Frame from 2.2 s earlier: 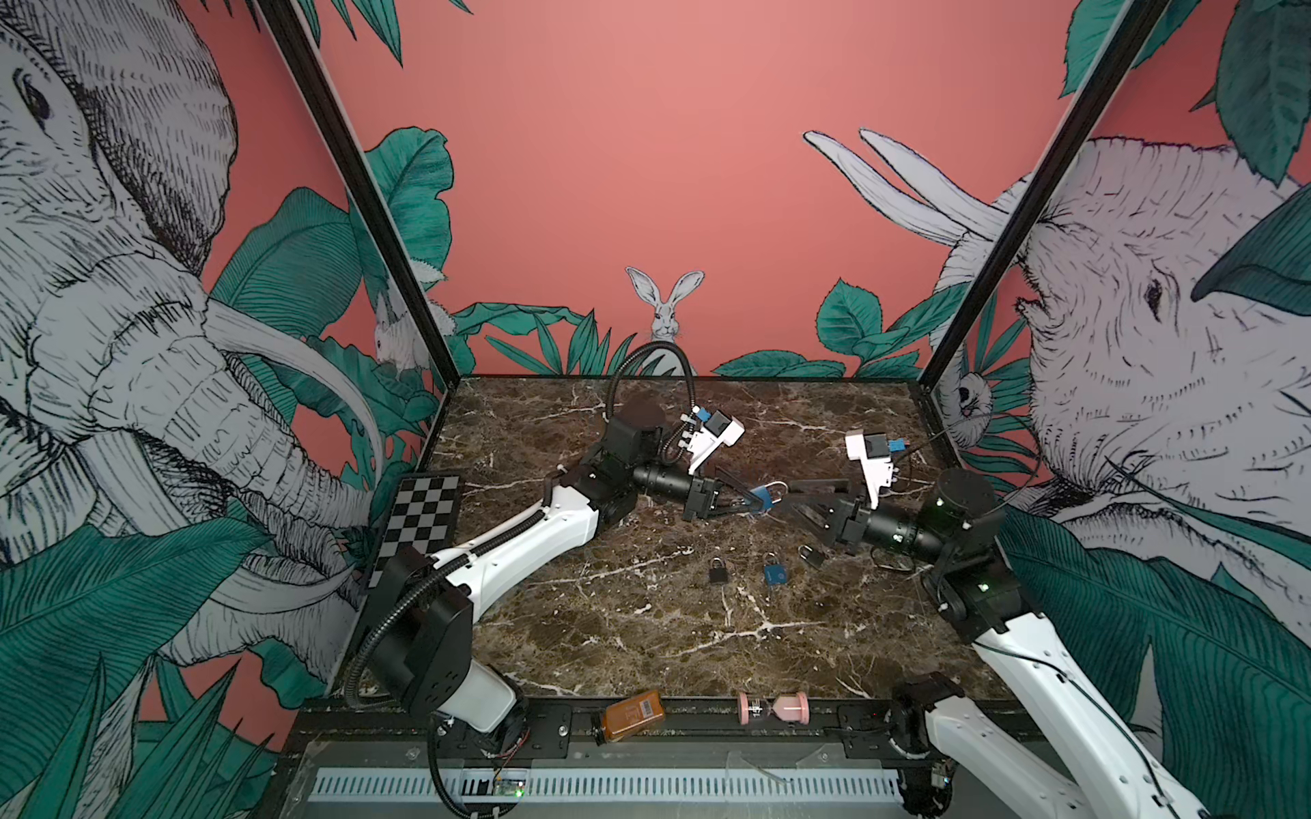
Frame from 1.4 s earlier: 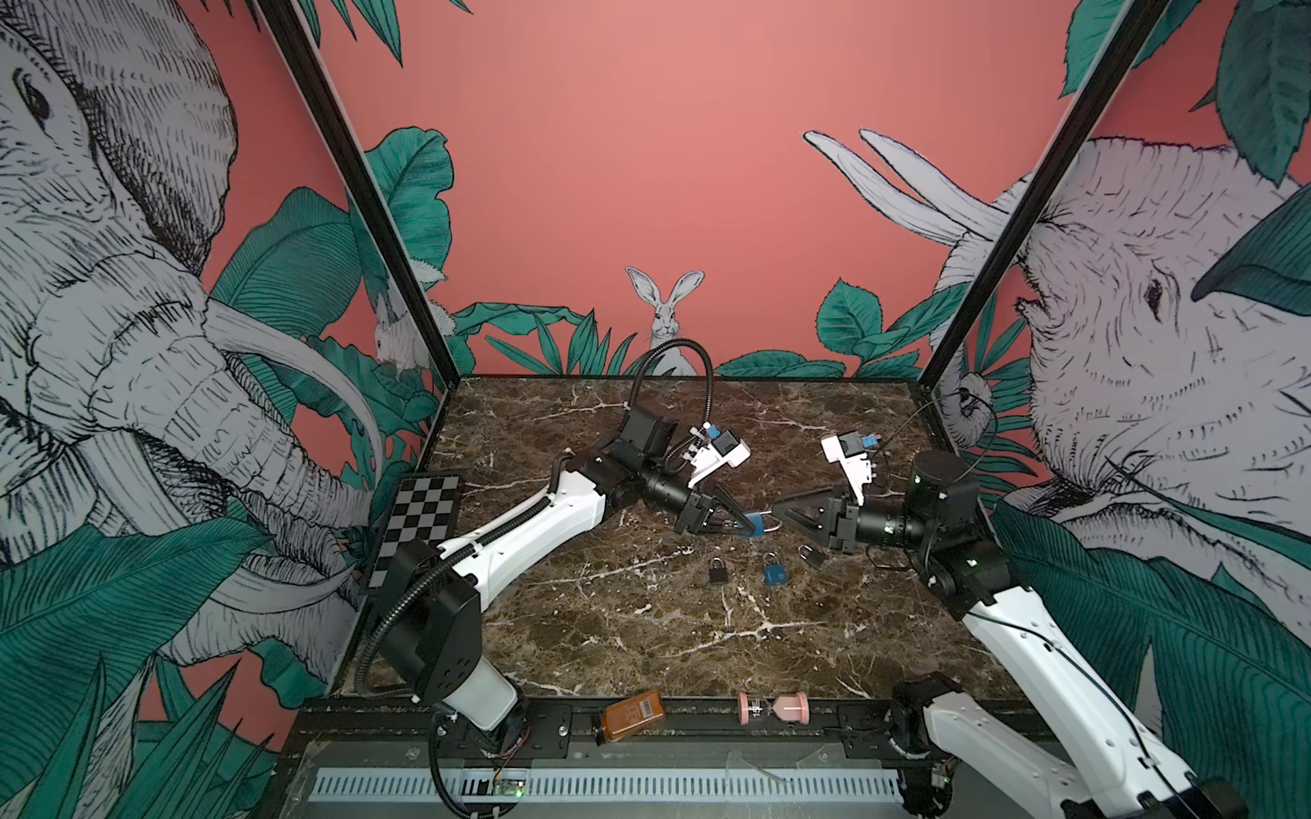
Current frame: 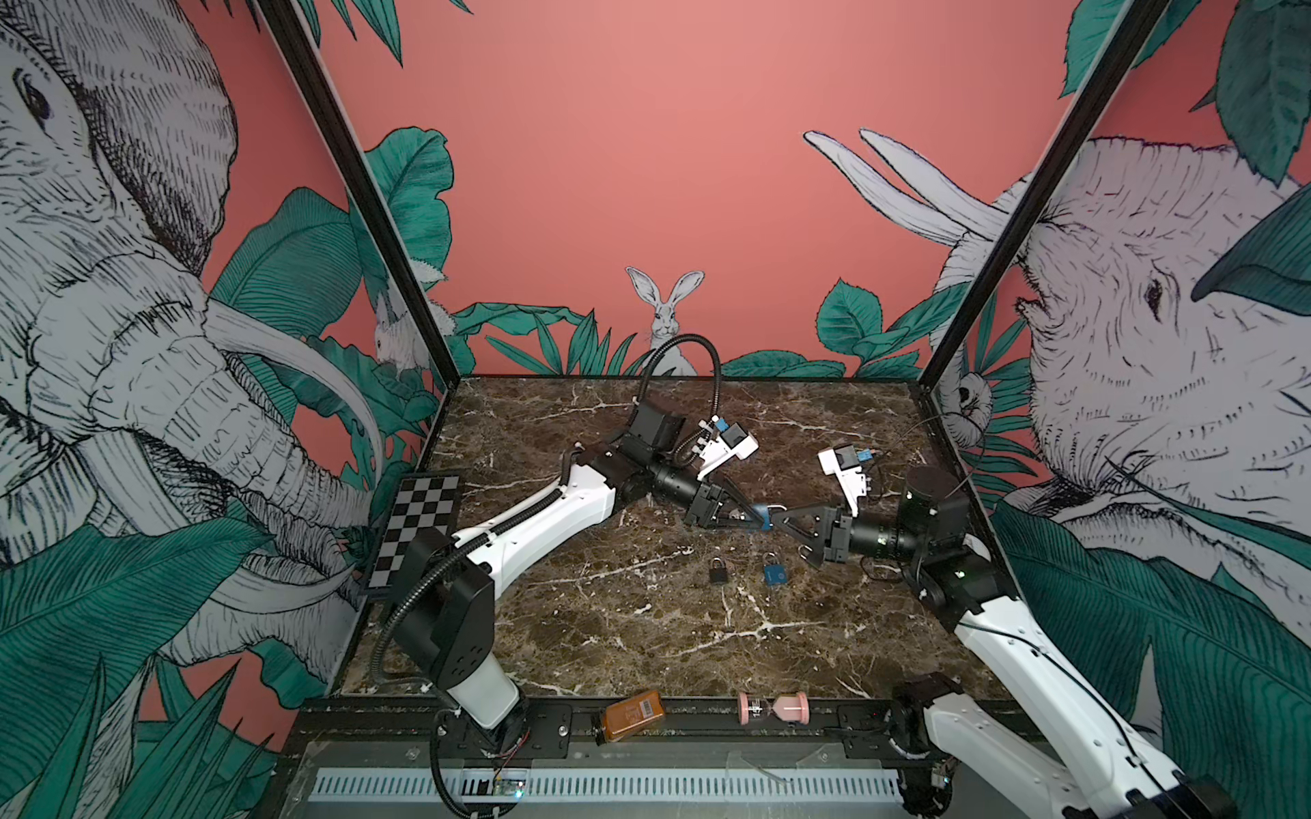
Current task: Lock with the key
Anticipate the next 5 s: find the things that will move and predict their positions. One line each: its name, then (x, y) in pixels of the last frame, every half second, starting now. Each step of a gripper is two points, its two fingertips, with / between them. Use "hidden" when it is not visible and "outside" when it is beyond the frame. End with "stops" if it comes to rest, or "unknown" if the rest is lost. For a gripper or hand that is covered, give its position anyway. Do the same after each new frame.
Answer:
robot's left gripper: (758, 517)/(759, 523) (762, 510)/(763, 515) (766, 503)/(767, 508) (766, 503)/(766, 507) (766, 500)/(766, 503) (769, 507)/(768, 509) (770, 509)/(770, 512) (771, 517)/(770, 520) (771, 514)/(770, 519) (731, 474)/(737, 486) (718, 476)/(728, 486)

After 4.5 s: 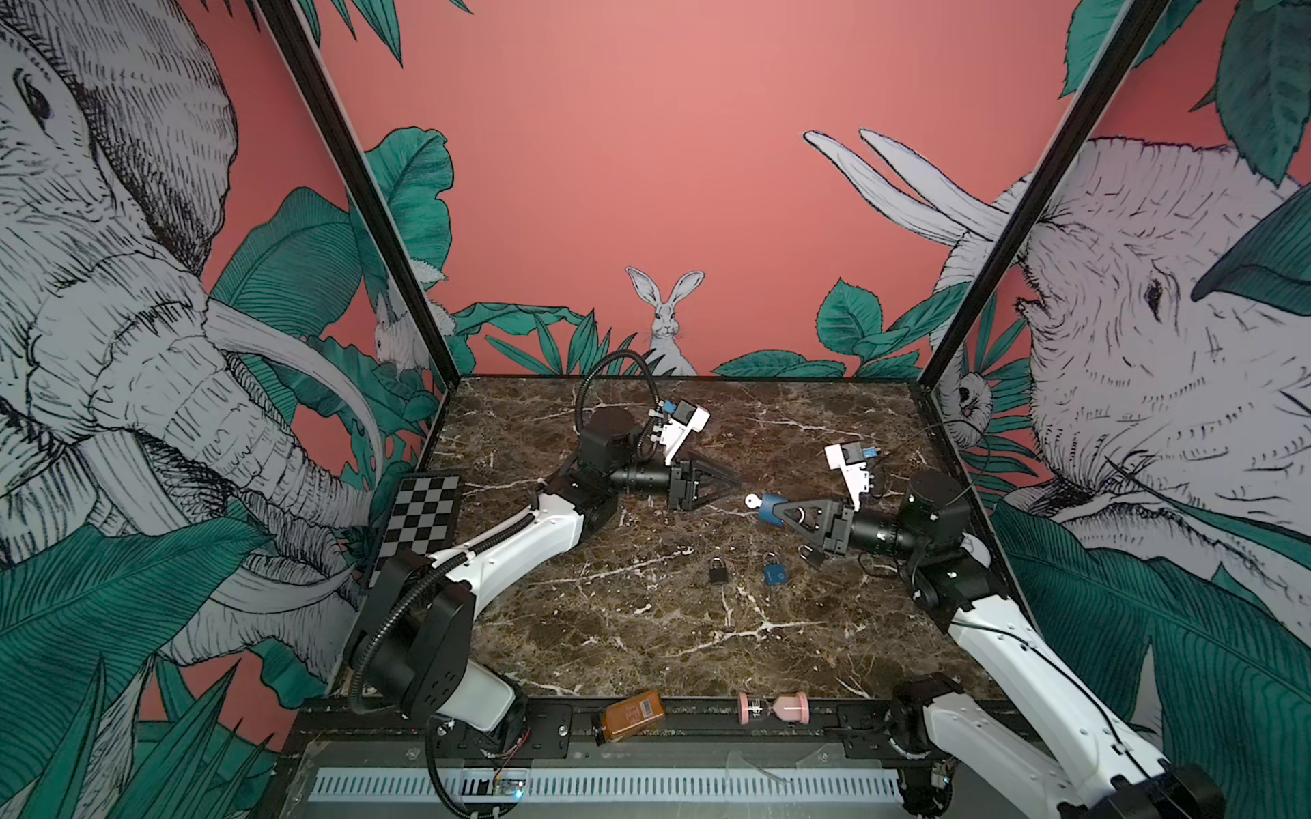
robot's left gripper: (731, 474)/(737, 486) (718, 476)/(728, 486) (722, 478)/(730, 487) (734, 481)/(737, 487) (743, 485)/(744, 486) (748, 495)/(748, 497) (748, 503)/(749, 506) (748, 506)/(748, 508) (746, 503)/(746, 504) (747, 501)/(747, 501) (733, 502)/(733, 502)

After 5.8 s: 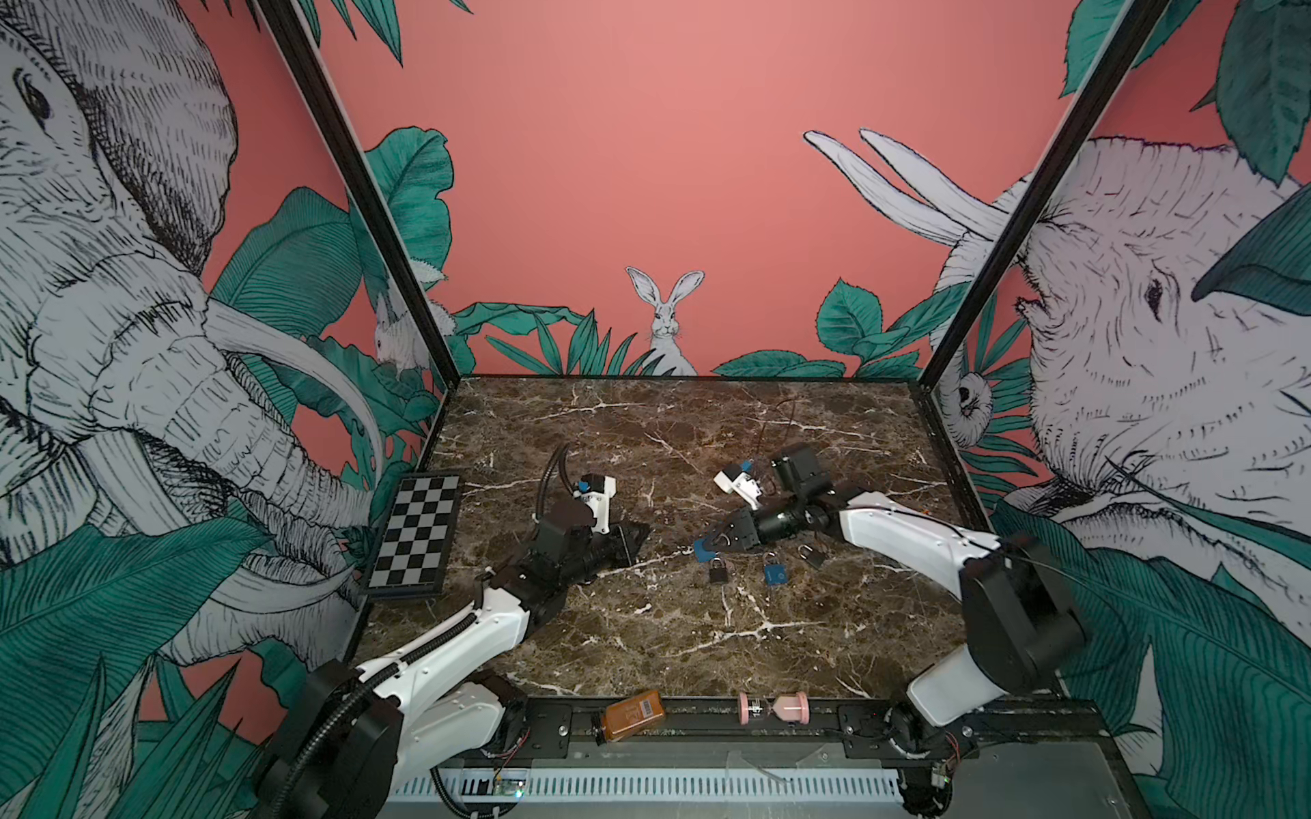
blue padlock: (707, 547) (673, 557) stops
small silver key: (688, 555) (658, 570) stops
robot's left gripper: (646, 527)/(647, 527) (638, 539)/(639, 539) (647, 546)/(647, 546) (650, 554)/(650, 554) (644, 557)/(655, 555) (633, 549)/(650, 548) (609, 511)/(647, 512) (591, 475)/(641, 485) (502, 467)/(551, 467) (493, 488)/(542, 489) (495, 484)/(544, 485)
robot's right gripper: (706, 547)/(708, 547) (664, 551)/(666, 551) (662, 561)/(664, 561) (662, 564)/(667, 563) (663, 560)/(672, 558) (666, 544)/(677, 540) (695, 509)/(722, 498) (749, 513)/(793, 496) (785, 521)/(832, 501) (819, 500)/(871, 494) (846, 499)/(895, 501)

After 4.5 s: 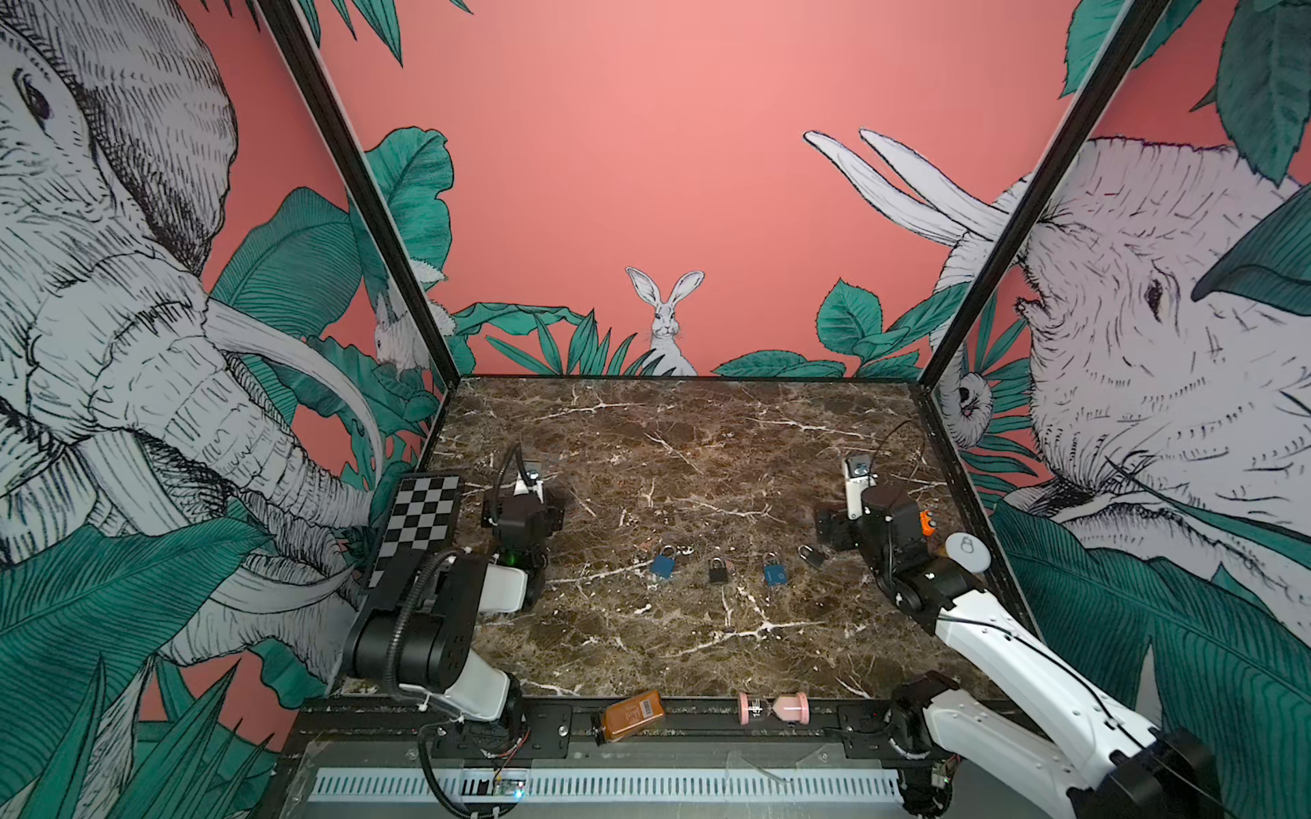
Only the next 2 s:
robot's right gripper: (819, 500)/(871, 494) (846, 499)/(895, 501) stops

